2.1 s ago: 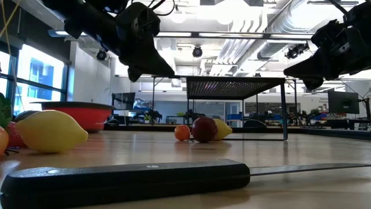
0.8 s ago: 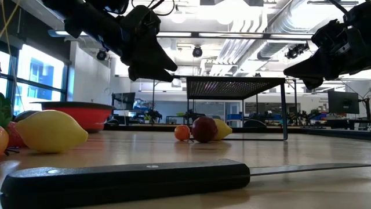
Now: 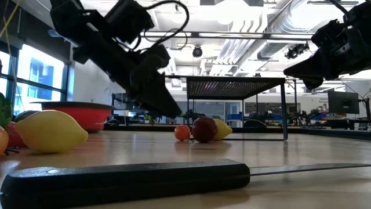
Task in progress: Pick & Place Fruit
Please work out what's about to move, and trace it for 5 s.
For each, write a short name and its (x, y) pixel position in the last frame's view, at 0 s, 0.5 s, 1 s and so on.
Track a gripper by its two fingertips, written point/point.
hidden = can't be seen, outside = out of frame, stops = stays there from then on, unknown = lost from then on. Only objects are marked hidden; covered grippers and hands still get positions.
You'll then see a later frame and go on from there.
small orange fruit: (182, 133) (182, 133) (182, 133) (182, 133) (182, 133) (180, 133) (179, 133) (178, 133) (176, 133) (175, 132) (181, 122)
dark red apple: (204, 129) (204, 129) (204, 129) (204, 129) (204, 129) (214, 129) (207, 129) (207, 129) (207, 129) (207, 129) (210, 129)
robot's left gripper: (176, 118)/(181, 115) (180, 123)/(186, 121) (180, 123)/(186, 121) (181, 121)/(187, 119) (180, 129)/(187, 128) (185, 139)/(193, 140) (184, 140)/(192, 141) (184, 140)/(191, 141) (184, 141)/(190, 142) (186, 141)/(190, 141) (190, 136)/(193, 136)

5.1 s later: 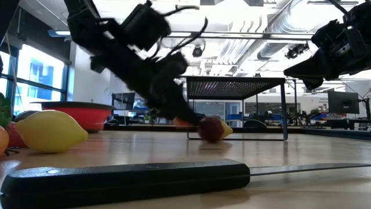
small orange fruit: (183, 120) (172, 120) (173, 106) (154, 77) (125, 77) (103, 87) (85, 98) hidden hidden hidden hidden
dark red apple: (211, 129) (217, 129) stops
robot's left gripper: (196, 127)/(199, 126) (186, 129)/(189, 127) (190, 115)/(194, 112) (165, 83)/(169, 79) (127, 86)/(133, 86) (103, 92)/(109, 93) (82, 103)/(90, 104) (80, 102)/(93, 105) (109, 87)/(116, 87) (145, 68)/(147, 68) (171, 46)/(172, 45)

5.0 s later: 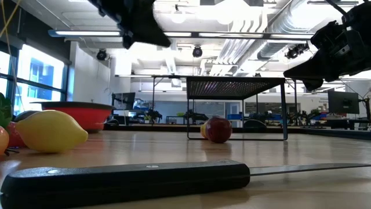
robot's left gripper: (171, 46)/(172, 45) (197, 66)/(198, 65) (209, 68)/(210, 67) (217, 57)/(218, 56) (235, 51)/(235, 51) (219, 70)/(219, 70) (221, 83)/(221, 83) (214, 98)/(227, 94) (205, 110)/(237, 104) (211, 112)/(243, 104) (230, 108)/(268, 87)

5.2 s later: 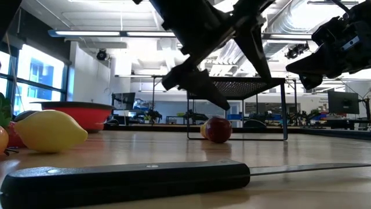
dark red apple: (219, 130) (219, 130) (219, 130) (219, 130) (219, 130) (219, 130) (219, 130) (219, 130) (219, 130) (219, 130) (211, 103)
robot's left gripper: (230, 108)/(270, 84) (192, 119)/(228, 113) (199, 125)/(233, 122) (205, 123)/(237, 120) (206, 134)/(238, 133) (205, 134)/(237, 133) (205, 134)/(238, 132) (207, 133)/(235, 133) (210, 134)/(232, 133) (210, 135)/(232, 134) (209, 129)/(230, 129)

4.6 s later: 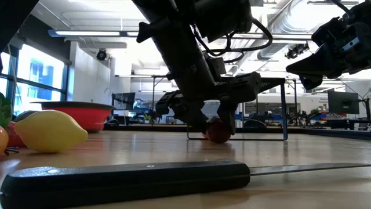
dark red apple: (219, 130) (209, 96) (199, 63) (149, 51) (117, 51) (109, 64) (99, 85) hidden hidden hidden hidden
robot's left gripper: (210, 135)/(232, 134) (210, 120)/(231, 118) (194, 73)/(214, 65) (137, 48)/(153, 42) (110, 53)/(125, 57) (102, 65)/(115, 71) (93, 83)/(106, 89) (71, 108)/(84, 116) (75, 111)/(87, 118) (78, 113)/(91, 118) (76, 113)/(93, 120)

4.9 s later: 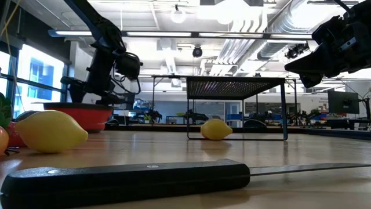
robot's left gripper: (77, 113)/(93, 120) (77, 108)/(94, 116) (102, 86)/(118, 90) (141, 67)/(152, 67) (170, 47)/(178, 44) (198, 26)/(205, 18) (225, 46)/(236, 39) (227, 69)/(238, 67) (228, 71)/(240, 70) (233, 67)/(246, 65) (230, 88)/(240, 93)

